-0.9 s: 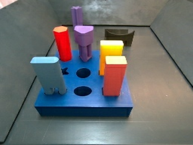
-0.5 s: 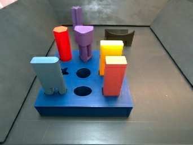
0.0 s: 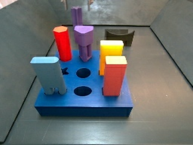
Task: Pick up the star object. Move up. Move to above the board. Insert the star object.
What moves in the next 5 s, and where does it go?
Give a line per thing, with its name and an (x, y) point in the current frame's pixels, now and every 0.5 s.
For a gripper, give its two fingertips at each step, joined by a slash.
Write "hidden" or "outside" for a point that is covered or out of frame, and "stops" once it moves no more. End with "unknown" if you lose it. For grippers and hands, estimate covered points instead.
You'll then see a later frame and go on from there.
purple star peg: (78, 24) (78, 24) (78, 24) (79, 24) (79, 22) (79, 18) (76, 10) (74, 4) (73, 0) (79, 0) (81, 3)
gripper: (89, 10)/(69, 10) (87, 16)/(67, 16) (83, 17)/(72, 17) (83, 17)/(74, 17) (83, 17)/(75, 17) (83, 9)/(74, 10) outside outside outside outside outside

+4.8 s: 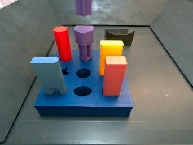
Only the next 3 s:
purple star peg: (83, 1) (79, 7) (74, 12) (66, 27) (61, 40) (55, 47) (49, 51)
blue board: (85, 84) (85, 84) (85, 84) (85, 84) (85, 84) (83, 84) (78, 85)
purple three-prong peg: (84, 42) (84, 42) (84, 42) (84, 42) (84, 42) (83, 42) (81, 42)
yellow block peg: (111, 58) (111, 58) (111, 58) (111, 58) (111, 58) (109, 58) (105, 58)
red rectangular peg: (114, 75) (114, 75) (114, 75) (114, 75) (114, 75) (112, 76) (106, 77)
light blue two-prong peg: (50, 74) (50, 74) (50, 74) (50, 74) (50, 74) (48, 74) (42, 74)
gripper: outside outside outside (74, 14)/(57, 13) (67, 35)/(52, 34) (62, 38)/(47, 37) (56, 46)/(42, 45)

